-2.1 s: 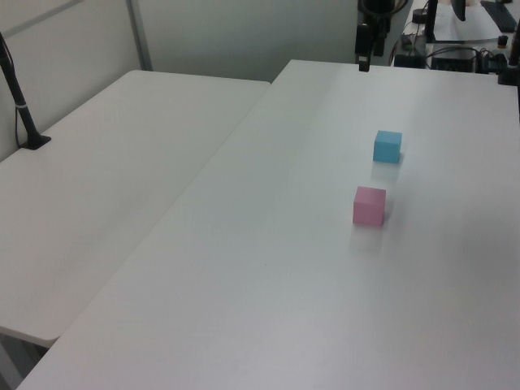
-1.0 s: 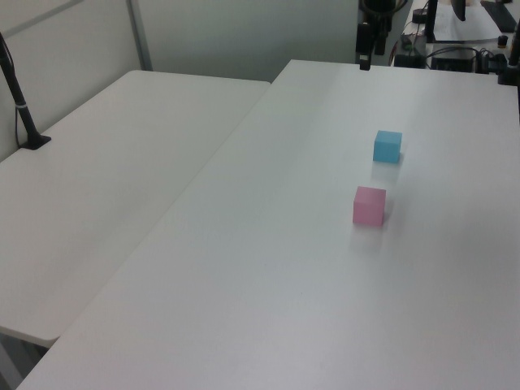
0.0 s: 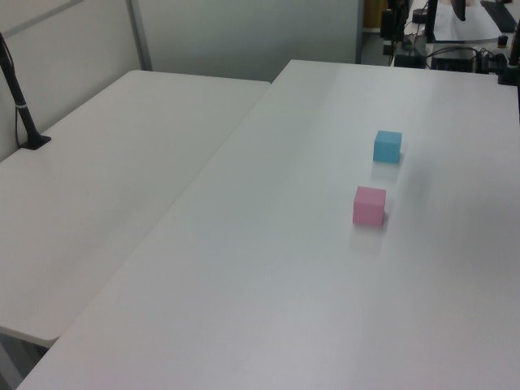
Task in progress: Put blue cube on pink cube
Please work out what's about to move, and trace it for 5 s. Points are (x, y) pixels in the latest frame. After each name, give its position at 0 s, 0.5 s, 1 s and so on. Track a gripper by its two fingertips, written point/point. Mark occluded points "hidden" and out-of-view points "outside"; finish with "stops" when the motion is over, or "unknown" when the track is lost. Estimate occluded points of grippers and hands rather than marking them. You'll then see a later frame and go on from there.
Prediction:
blue cube: (388, 146) (388, 146) (388, 146) (388, 146) (388, 146) (387, 146) (383, 137) (377, 117) (375, 94) (371, 88) (368, 108)
gripper: (399, 43)/(389, 56) (407, 86)/(400, 101) (404, 113)/(396, 129) (402, 125)/(395, 141) (394, 134)/(389, 151) (389, 141)/(385, 154) (387, 141)/(384, 152) (376, 111)/(373, 122) (377, 89)/(374, 100) (374, 82)/(370, 93) (361, 111)/(356, 123)

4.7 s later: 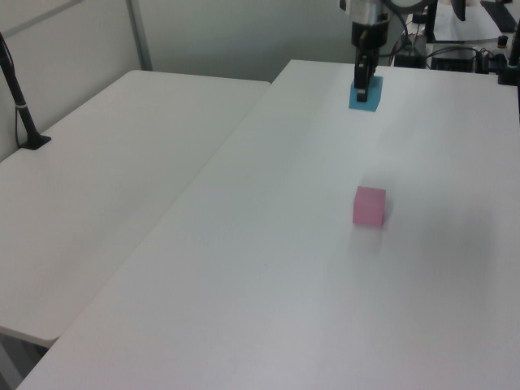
blue cube: (366, 93) (369, 119) (380, 133) (377, 161) (372, 183) stops
gripper: (368, 90)/(362, 101) (367, 118)/(363, 131) (384, 128)/(381, 141) (377, 160)/(373, 173) (372, 179)/(366, 192) (369, 181)/(364, 194) (368, 180)/(365, 193) (368, 181)/(365, 194) (372, 172)/(368, 193) (377, 159)/(373, 180) (380, 124)/(376, 143)

